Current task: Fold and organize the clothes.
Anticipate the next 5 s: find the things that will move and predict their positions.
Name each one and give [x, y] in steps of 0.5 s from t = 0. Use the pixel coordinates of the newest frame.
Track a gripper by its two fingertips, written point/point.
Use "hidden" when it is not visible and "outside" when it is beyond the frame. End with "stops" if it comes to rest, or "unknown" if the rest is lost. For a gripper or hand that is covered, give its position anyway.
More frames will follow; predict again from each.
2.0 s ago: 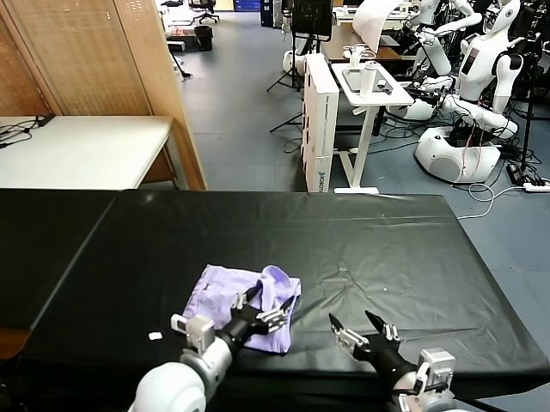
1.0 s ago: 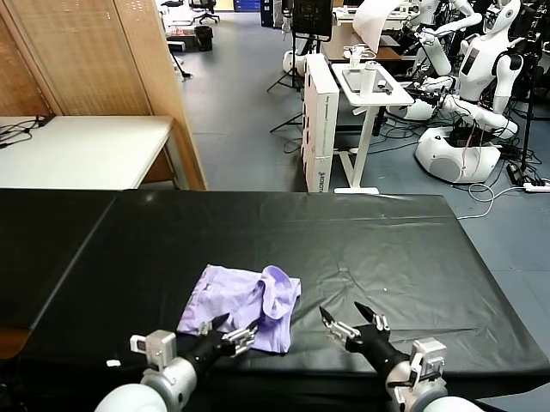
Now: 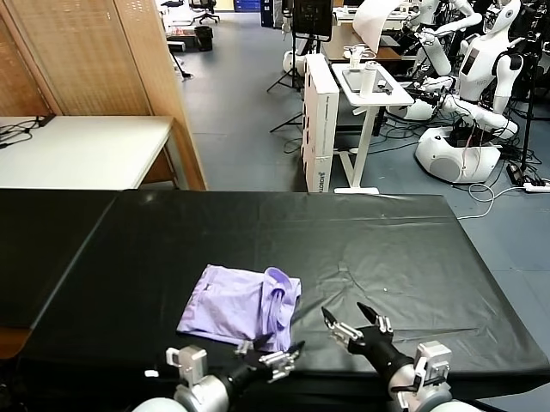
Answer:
purple shirt: [243, 307] [243, 307] [243, 307] [243, 307] [243, 307] [243, 307] [243, 307] [243, 307] [247, 309] [252, 308] [256, 307]
robot's left gripper: [271, 331]/[304, 339] [279, 298]/[312, 313] [259, 293]/[291, 303] [284, 297]/[316, 309] [296, 298]/[327, 310] [250, 254]/[283, 265] [192, 272]/[223, 277] [186, 287]/[214, 286] [202, 297]/[228, 294] [212, 298]/[237, 294] [225, 292]/[229, 291]

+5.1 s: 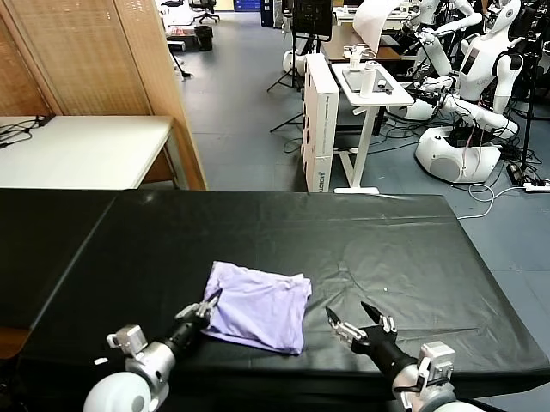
purple shirt: [257, 306] [148, 260] [123, 265] [160, 273] [198, 282] [231, 280] [256, 277] [266, 278] stops
robot's left gripper: [224, 290]/[228, 289] [140, 247]/[146, 248] [144, 249]/[148, 252] [232, 313]/[237, 315] [252, 289]/[257, 291] [276, 265]/[280, 266] [304, 275]/[310, 277] [302, 261]/[334, 269] [221, 258]/[253, 271] [187, 273]/[219, 285] [186, 277]/[218, 290]
robot's right gripper: [361, 300]/[325, 303] [362, 297]/[326, 300] [363, 295]/[328, 298] [364, 295]/[328, 298] [363, 299]/[327, 303] [371, 304]/[334, 306] [371, 306]/[334, 307] [370, 302]/[333, 305] [358, 276]/[322, 287] [350, 254]/[318, 264] [347, 259]/[317, 272]

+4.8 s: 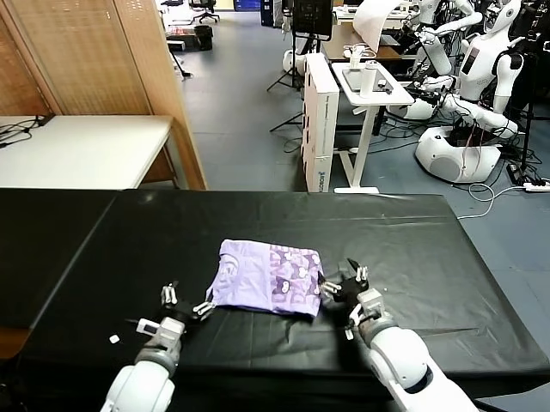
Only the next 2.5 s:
robot's left gripper: [184, 275]/[217, 288] [186, 274]/[219, 286] [169, 243]/[208, 248] [148, 250]/[192, 252] [152, 285]/[197, 286] [164, 290]/[207, 293]
robot's right gripper: [348, 254]/[317, 266] [347, 258]/[317, 271] [369, 237]/[333, 244] [384, 256]/[343, 262] [382, 274]/[341, 280] [387, 286]/[346, 292]

